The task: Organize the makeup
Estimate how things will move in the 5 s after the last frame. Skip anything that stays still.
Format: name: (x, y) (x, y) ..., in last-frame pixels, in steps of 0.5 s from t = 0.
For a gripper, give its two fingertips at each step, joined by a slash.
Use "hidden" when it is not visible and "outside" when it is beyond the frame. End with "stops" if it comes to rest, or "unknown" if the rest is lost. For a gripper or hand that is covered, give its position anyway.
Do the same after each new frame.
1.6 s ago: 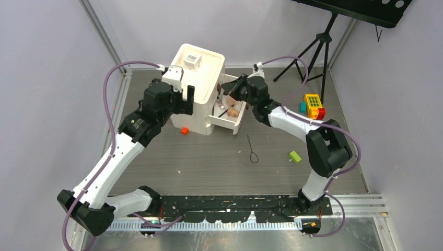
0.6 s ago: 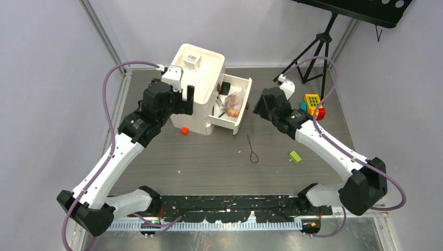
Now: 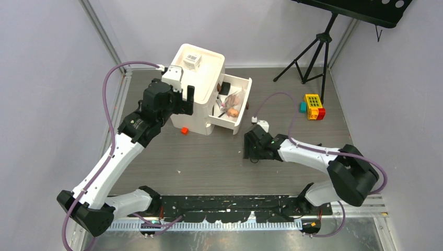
thin black wire loop tool: (253, 150) hidden hidden (259, 161) (258, 161) (257, 161) (236, 162) (198, 164) (193, 169) stops
robot's left gripper: (171, 95)/(193, 99) (171, 95)/(193, 99) (172, 95)/(194, 99) (173, 95)/(194, 100) (173, 95)/(194, 100) (172, 95)/(194, 99) (172, 95)/(194, 99) (172, 95)/(194, 99) (167, 96)/(188, 99) (172, 141)/(192, 138) (181, 172)/(199, 170)
robot's right gripper: (245, 155)/(257, 155) (250, 153)/(256, 152) (253, 169)/(253, 169) (256, 154)/(267, 155) (252, 166)/(266, 168) (253, 169)/(259, 170) (256, 168)/(257, 168) (264, 161)/(264, 161) (256, 150)/(261, 151) (253, 146)/(259, 146) (256, 150)/(263, 150)

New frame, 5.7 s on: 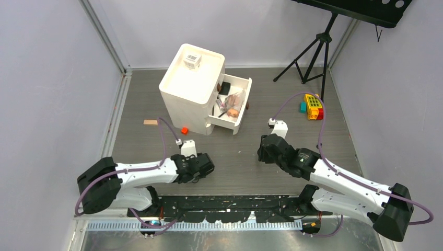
robot's left gripper: (186, 174)/(199, 171) (188, 173)/(194, 172) (192, 171)/(201, 169) (188, 178)/(202, 176) (193, 178)/(203, 177) (197, 178)/(202, 177) (199, 177)/(203, 177) (192, 178)/(198, 179) (181, 170)/(193, 170) (190, 170)/(199, 171) (199, 169)/(203, 170)

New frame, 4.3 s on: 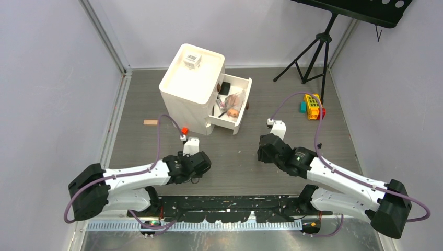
thin black wire loop tool: (195, 170) hidden hidden (222, 182) (220, 182) (219, 182) (219, 182) (220, 183) (224, 185) (227, 183) (230, 179)
robot's left gripper: (187, 168)/(198, 169) (195, 169)/(202, 170) (216, 172)/(219, 173) (233, 183)/(235, 184) (222, 183)/(225, 185) (202, 166)/(208, 167) (204, 170)/(209, 171) (214, 172)/(218, 173) (218, 175)/(221, 176) (217, 177)/(220, 178) (218, 178)/(218, 178)
robot's right gripper: (258, 152)/(265, 152) (258, 152)/(265, 152) (259, 151)/(266, 151) (263, 148)/(270, 149) (264, 148)/(271, 149) (253, 152)/(260, 152) (244, 161)/(250, 160) (245, 162)/(251, 161) (242, 176)/(248, 174) (230, 188)/(235, 185) (229, 185)/(234, 182)

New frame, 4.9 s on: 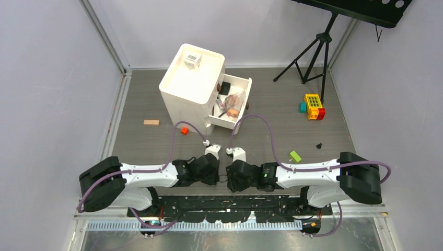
robot's right gripper: (228, 186)/(234, 183) (234, 176)/(240, 173) (238, 169)/(245, 166) (238, 170)/(245, 166) (239, 170)/(246, 167) (239, 171)/(246, 167) (237, 179)/(245, 174) (237, 190)/(245, 184) (238, 189)/(243, 185) (236, 190)/(240, 187) (238, 188)/(238, 187)

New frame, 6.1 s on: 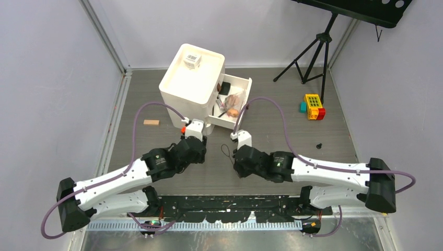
thin black wire loop tool: (230, 156) (237, 118) (240, 90) (233, 95) (230, 95) (230, 95) (228, 94) (223, 92) (217, 90) hidden hidden
white makeup drawer: (230, 103) (230, 103) (230, 103) (230, 103) (230, 103) (230, 103) (229, 102) (224, 101) (219, 99) (215, 99) (210, 101)
robot's left gripper: (197, 147)/(205, 149) (188, 135)/(196, 137) (184, 126)/(194, 128) (172, 82)/(187, 81) (149, 60)/(162, 56) (161, 66)/(171, 63) (169, 69)/(177, 67) stops
robot's right gripper: (235, 166)/(235, 166) (245, 121)/(245, 121) (232, 95)/(238, 96) (249, 84)/(258, 87) (257, 95)/(265, 98) (256, 104)/(264, 107) (250, 105)/(257, 108) (243, 106)/(250, 108) (238, 101)/(245, 103) (224, 91)/(231, 93) (215, 94)/(221, 96)

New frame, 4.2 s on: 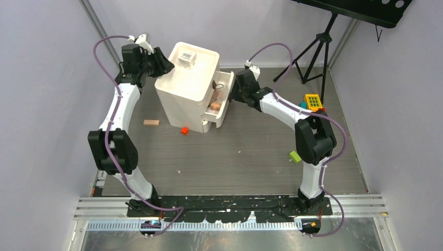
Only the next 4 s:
white makeup drawer: (217, 98) (212, 100) (208, 101) stops
robot's left gripper: (168, 68)/(175, 66) (168, 67)/(175, 66) (168, 67)/(175, 66) (166, 66)/(176, 63) (147, 70)/(162, 64) (141, 119)/(160, 112) (140, 120)/(159, 114) (131, 120)/(151, 115) (133, 120)/(153, 115)
robot's right gripper: (230, 94)/(237, 96) (221, 93)/(227, 94) (214, 94)/(220, 95) (235, 91)/(242, 92) (262, 108)/(270, 110) (297, 119)/(306, 124) (300, 121)/(311, 126) (306, 133)/(316, 140) (288, 124)/(298, 129)

